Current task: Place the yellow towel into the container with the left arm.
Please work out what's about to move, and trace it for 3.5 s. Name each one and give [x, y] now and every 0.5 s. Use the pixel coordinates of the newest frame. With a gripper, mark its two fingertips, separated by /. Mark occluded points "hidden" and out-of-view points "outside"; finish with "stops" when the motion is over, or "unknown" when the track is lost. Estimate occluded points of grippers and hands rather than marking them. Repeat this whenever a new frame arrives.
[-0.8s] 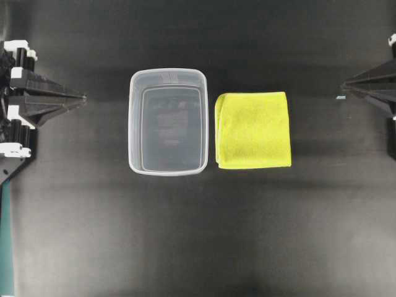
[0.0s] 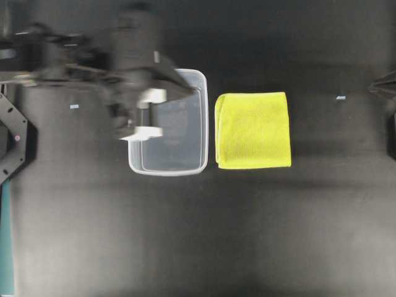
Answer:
yellow towel: [253, 131] [253, 131] [253, 131] [257, 132] [263, 123] [226, 107] [186, 106] [164, 108]
left gripper: [193, 90]/[193, 93] [215, 92]/[214, 109] [237, 94]/[235, 125] [247, 101]/[245, 134] [254, 109]/[253, 121] [212, 96]/[212, 101] [172, 96]/[171, 101] [149, 101]/[148, 106]

